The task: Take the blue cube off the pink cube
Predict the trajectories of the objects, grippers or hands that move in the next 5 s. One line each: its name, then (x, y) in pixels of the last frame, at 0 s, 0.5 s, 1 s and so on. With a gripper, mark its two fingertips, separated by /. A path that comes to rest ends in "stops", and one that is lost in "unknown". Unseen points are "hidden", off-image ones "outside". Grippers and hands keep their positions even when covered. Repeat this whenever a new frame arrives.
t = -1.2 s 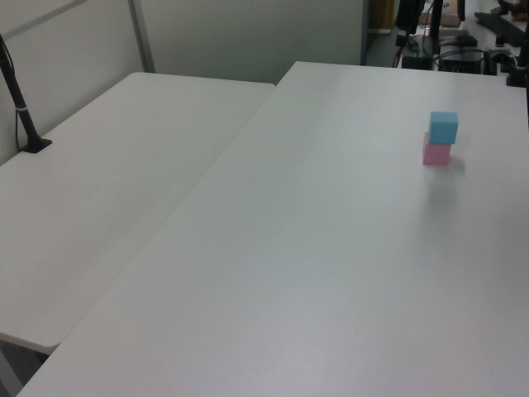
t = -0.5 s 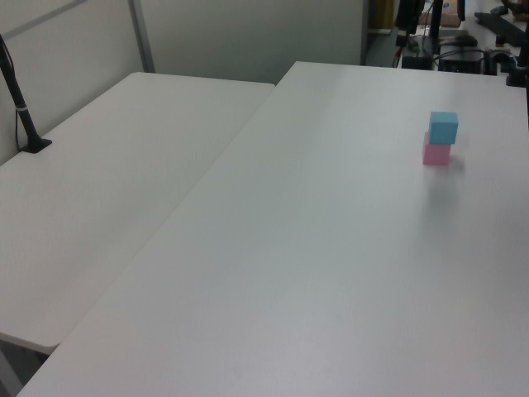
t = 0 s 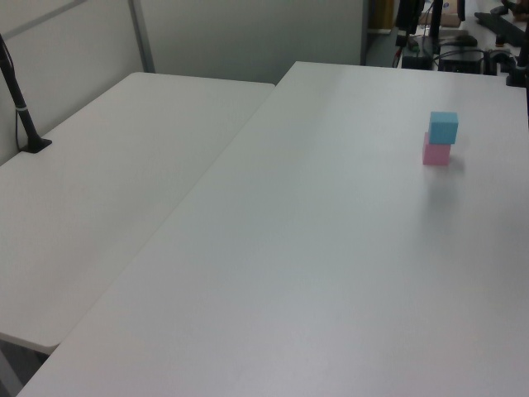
blue cube: (443, 127) (443, 127) (443, 127) (443, 127) (443, 127) (443, 127) (443, 127) (439, 123) (421, 118) (388, 134) (368, 168)
gripper: (410, 34)/(400, 46) (412, 36)/(402, 48) (423, 32)/(423, 46) (440, 50)/(447, 62) (446, 92)/(450, 105) (444, 108)/(446, 122) (444, 114)/(446, 127) (444, 117)/(445, 125) (427, 101)/(428, 109) (389, 127)/(387, 136) (371, 155)/(368, 163)

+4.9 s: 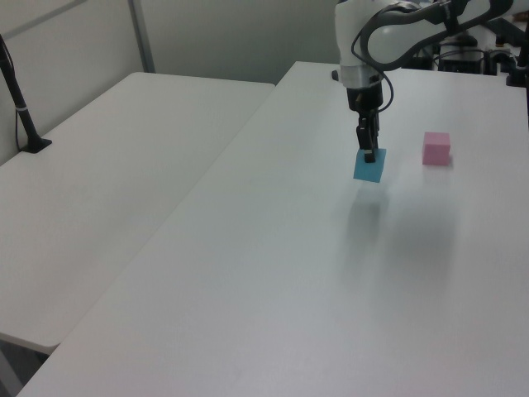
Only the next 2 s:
blue cube: (369, 165) (358, 187) (355, 199) stops
gripper: (374, 153)/(371, 162) (361, 177)/(358, 187) (359, 176)/(352, 194) (368, 126)/(356, 142) (418, 37)/(400, 46)

